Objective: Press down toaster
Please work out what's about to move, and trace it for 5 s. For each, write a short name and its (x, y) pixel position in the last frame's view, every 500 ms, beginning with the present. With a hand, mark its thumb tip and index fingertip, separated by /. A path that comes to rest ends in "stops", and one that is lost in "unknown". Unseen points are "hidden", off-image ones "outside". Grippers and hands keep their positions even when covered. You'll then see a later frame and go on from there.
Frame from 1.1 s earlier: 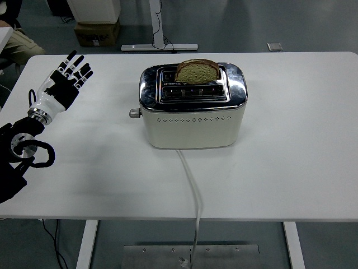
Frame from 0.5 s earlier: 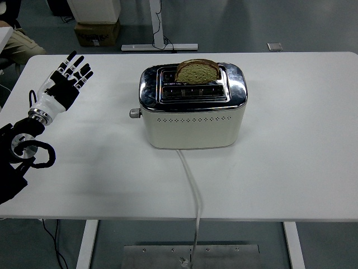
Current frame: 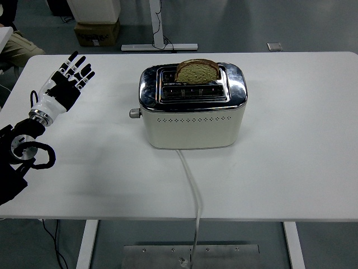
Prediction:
left robot hand: (91, 68)/(77, 52) (86, 67)/(73, 50) (86, 71)/(72, 54) (64, 53)/(49, 27) (96, 40)/(90, 4) (97, 50)/(104, 4) (85, 82)/(106, 26) (89, 110)/(112, 59) (97, 131)/(122, 84) (101, 140)/(128, 95) (101, 145)/(129, 101)

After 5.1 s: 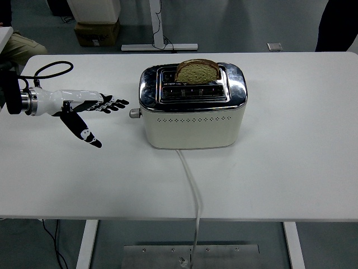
bread slice: (197, 76) (197, 76) (197, 76) (197, 76) (197, 76) (197, 81) (197, 83) (197, 81) (198, 70) stops
silver toaster lever: (135, 113) (135, 113) (135, 113) (135, 113) (135, 113) (136, 118) (138, 121) (137, 119) (133, 109) stops
left robot hand: (101, 146)/(129, 103) (101, 151)/(128, 107) (105, 151)/(132, 108) (107, 154)/(134, 111) (109, 153)/(135, 111) (110, 160)/(135, 118) (113, 160)/(137, 119) (110, 164)/(134, 123) (100, 152)/(121, 110) (85, 73)/(98, 24) (98, 27)/(89, 0)

